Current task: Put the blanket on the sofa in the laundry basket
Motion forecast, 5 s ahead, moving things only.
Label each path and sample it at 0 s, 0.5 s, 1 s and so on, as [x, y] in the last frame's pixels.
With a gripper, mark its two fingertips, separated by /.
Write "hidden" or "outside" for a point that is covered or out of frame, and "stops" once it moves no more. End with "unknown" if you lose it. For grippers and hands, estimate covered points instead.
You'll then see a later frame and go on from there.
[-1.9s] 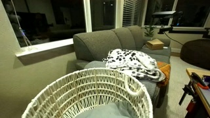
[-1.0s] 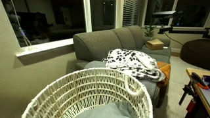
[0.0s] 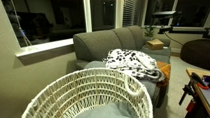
gripper: outside [151, 5]/[140, 5] [147, 15]/[132, 21] [147, 22]/[132, 30] [148, 24]/[132, 32] [147, 30]/[132, 40] [145, 39]/[131, 48] [143, 46]/[130, 56] [139, 50]/[127, 58] [135, 49]/[123, 56] [132, 49]/[120, 56]

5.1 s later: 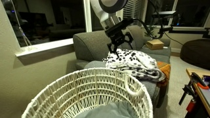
gripper: [131, 50]/[119, 57] [132, 52]/[121, 59] [133, 54]/[123, 61] [134, 55]/[124, 63] [134, 55]/[124, 63] [132, 58]/[122, 66] [130, 60]/[121, 68] [129, 60]/[120, 67] [127, 61]/[119, 68] [126, 62]/[118, 69] [126, 62]/[118, 70]

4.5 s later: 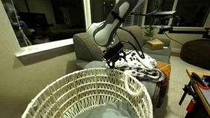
white spotted blanket: [134, 64] [134, 64] [134, 64] [134, 65] [134, 65] [134, 64] [133, 64] [133, 63] [132, 63] [131, 61] [130, 59]
gripper: [126, 62]/[118, 69] [126, 62]/[118, 70] [125, 62]/[117, 70] [124, 65]/[119, 71] [122, 67]/[121, 69] [122, 66]/[121, 66] [119, 58]/[119, 59] [119, 53]/[119, 54] [120, 48]/[119, 48] [122, 42]/[121, 42] [122, 35]/[121, 36]

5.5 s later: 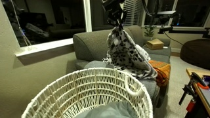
white spotted blanket: [129, 57] [128, 56] [129, 56] [130, 56] [129, 56] [129, 56] [128, 55] [127, 54] [126, 54] [125, 53] [124, 53]
gripper: [122, 30]/[121, 31] [121, 28]/[120, 29] [121, 28]/[120, 28] [127, 27]/[126, 28] [132, 26]/[131, 27] [129, 26]/[128, 27] [126, 25]/[125, 26] [123, 24]/[122, 25] [120, 23]/[119, 24] [118, 24]/[117, 25] [116, 23]/[116, 24]

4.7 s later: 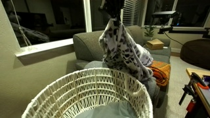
white spotted blanket: [125, 53] [124, 53] [121, 52] [119, 54] [120, 59] [123, 73] stops
gripper: [117, 24]/[117, 25] [115, 22]/[114, 23] [109, 23]/[109, 24] [104, 27]/[104, 28] [101, 33]/[100, 36] [97, 23]/[93, 34] [104, 23]/[97, 36] [111, 31]/[104, 43] [119, 33]/[111, 45] [127, 38]/[118, 51] [131, 44]/[123, 56]

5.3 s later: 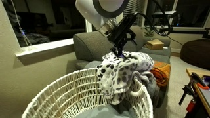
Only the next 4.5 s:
gripper: [135, 45]/[126, 57] [140, 47]/[130, 58] [141, 50]/[131, 60] [141, 48]/[130, 58] [139, 48]/[129, 57] [137, 50]/[128, 59] [137, 53]/[128, 61] [137, 55]/[130, 62] [135, 58]/[132, 60] [130, 57]/[130, 57]

